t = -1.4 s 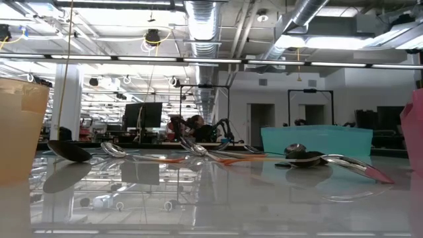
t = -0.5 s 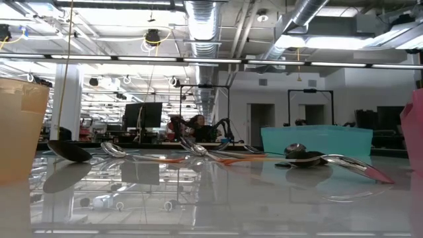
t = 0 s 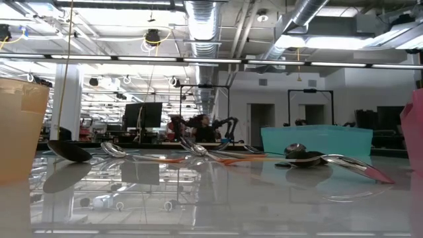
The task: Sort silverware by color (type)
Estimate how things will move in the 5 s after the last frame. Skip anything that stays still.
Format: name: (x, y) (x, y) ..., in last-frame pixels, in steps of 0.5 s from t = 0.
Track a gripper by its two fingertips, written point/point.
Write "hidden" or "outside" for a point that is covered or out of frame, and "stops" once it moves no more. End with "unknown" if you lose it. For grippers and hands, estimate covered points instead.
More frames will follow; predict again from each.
robot's left gripper: outside outside outside outside outside outside (148, 31)/(149, 20) (147, 78)/(152, 73) (126, 105)/(134, 104) (104, 114)/(115, 115) (98, 130)/(107, 135)
robot's right gripper: outside outside outside outside outside outside (322, 3)/(318, 15) (316, 13)/(314, 23) (305, 36)/(305, 43) (298, 47)/(299, 53) (298, 48)/(299, 53)

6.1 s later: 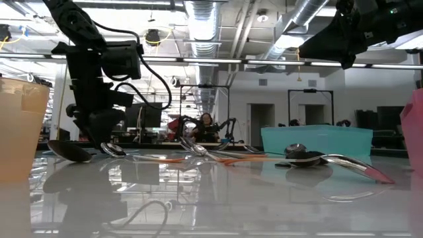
blue-handled spoon: (99, 151) (126, 151) (132, 151) stops
robot's left gripper: (95, 154)/(102, 158) (152, 130)/(159, 120) (149, 125)/(157, 121) (175, 104)/(182, 95) (181, 97)/(187, 84) (181, 95)/(189, 82) (185, 89)/(192, 75) (188, 85)/(195, 69) (194, 74)/(200, 56) (187, 89)/(193, 77) (155, 118)/(161, 115)
robot's right gripper: (298, 48)/(299, 54) (298, 48)/(299, 54) (298, 48)/(299, 54) (298, 51)/(299, 57) (287, 78)/(290, 82) (283, 88)/(288, 90) (287, 129)/(286, 128) (276, 136)/(274, 134) (249, 83)/(249, 83) (248, 98)/(250, 98) (239, 91)/(241, 92)

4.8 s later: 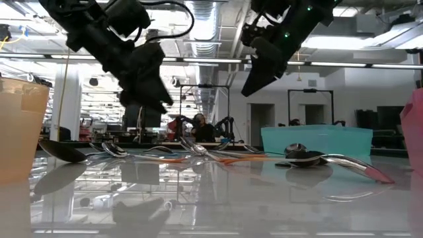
blue-handled spoon: (132, 151) (132, 151) (132, 151) (133, 152) (137, 147) (154, 115) (173, 62) (178, 21) (189, 5) (198, 9) (220, 28)
orange-handled spoon: (141, 156) (141, 156) (141, 156) (141, 156) (146, 156) (153, 157) stops
robot's left gripper: (166, 113)/(172, 105) (149, 120)/(155, 118) (145, 136)/(151, 137) (142, 159)/(149, 162) (146, 161)/(147, 161) (172, 118)/(172, 118) (192, 40)/(192, 40) outside outside outside (207, 7)/(208, 2)
robot's right gripper: (241, 94)/(244, 95) (239, 91)/(241, 92) (238, 91)/(241, 92) (238, 91)/(241, 92) (238, 91)/(241, 92) (237, 89)/(240, 90) (216, 62)/(219, 66) (195, 1)/(199, 13) outside/(195, 5) (189, 7)/(192, 17) (199, 32)/(199, 32)

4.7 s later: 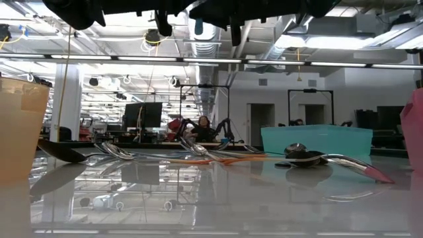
blue-handled spoon: (200, 12) (234, 38) (276, 75) (304, 111) hidden hidden hidden hidden hidden hidden hidden
robot's left gripper: outside (207, 13)/(210, 4) (207, 31)/(212, 19) (208, 35)/(212, 23) (207, 36)/(212, 25) (202, 52)/(208, 42) (192, 47)/(196, 38) (193, 30)/(195, 18) (159, 3)/outside (148, 14)/(148, 1) (148, 16)/(148, 3)
robot's right gripper: (190, 15)/(191, 16) (223, 38)/(223, 39) (294, 86)/(294, 86) (319, 119)/(319, 118) (330, 138)/(330, 136) (313, 123)/(314, 119) (272, 68)/(274, 72) (218, 90)/(222, 91) (212, 88)/(217, 90) (212, 104)/(218, 106) (209, 148)/(215, 147)

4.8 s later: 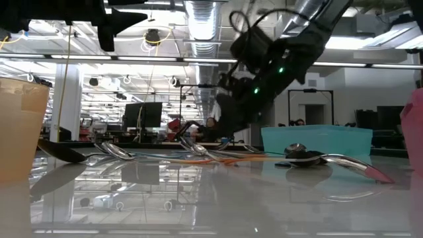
pink-handled spoon: (226, 153) (226, 153) (225, 152) (219, 139) (217, 111) (220, 79) (280, 59) (377, 46) hidden hidden hidden
robot's left gripper: (148, 16)/(148, 2) (148, 16)/(148, 3) (148, 18)/(148, 5) (148, 21)/(149, 8) (148, 21)/(149, 7) (147, 24)/(148, 12) (146, 25)/(148, 13) (146, 26)/(149, 14) (147, 29)/(149, 17) stops
robot's right gripper: (210, 135)/(216, 135) (213, 154)/(219, 153) (220, 157)/(220, 157) (215, 142)/(215, 142) (202, 102)/(203, 102) (206, 73)/(206, 73) (221, 49)/(221, 49) (373, 31)/(373, 31) outside outside outside

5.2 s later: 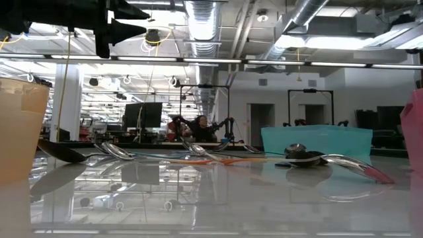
plain metal spoon: (291, 156) (291, 156) (291, 156) (291, 156) (291, 156) (291, 156) (291, 156) (290, 156) (290, 156) (280, 142) (231, 80)
robot's left gripper: (147, 29)/(149, 18) (148, 36)/(150, 25) (148, 27)/(147, 11) (147, 30)/(147, 15) (146, 42)/(147, 28) (145, 45)/(147, 32) stops
robot's right gripper: outside outside outside/(420, 50) (310, 79)/(319, 79) (283, 118)/(293, 120) (277, 145)/(273, 140) (293, 164)/(281, 157) (300, 174)/(291, 169) (296, 172)/(295, 172) (286, 158)/(286, 158) (231, 93)/(231, 93)

